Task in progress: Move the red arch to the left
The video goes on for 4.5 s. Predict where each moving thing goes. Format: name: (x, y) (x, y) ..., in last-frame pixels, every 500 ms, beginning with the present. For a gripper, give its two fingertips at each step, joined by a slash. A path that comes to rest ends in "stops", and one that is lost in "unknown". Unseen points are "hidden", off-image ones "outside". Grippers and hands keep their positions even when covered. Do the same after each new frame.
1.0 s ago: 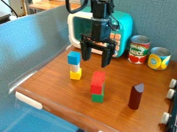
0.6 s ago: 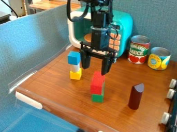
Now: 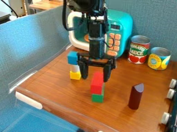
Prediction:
red arch block: (98, 83) (98, 83) (97, 82) (84, 72) (76, 78) (73, 83) (69, 84) (68, 89) stops
black robot gripper: (84, 79)/(106, 82) (85, 85)/(106, 89) (89, 87)/(104, 89) (76, 78)/(92, 77) (71, 85)/(85, 81) (73, 90)/(83, 83) (69, 92)/(79, 84) (68, 99)/(79, 89) (73, 94)/(88, 85) (84, 76)/(105, 72)

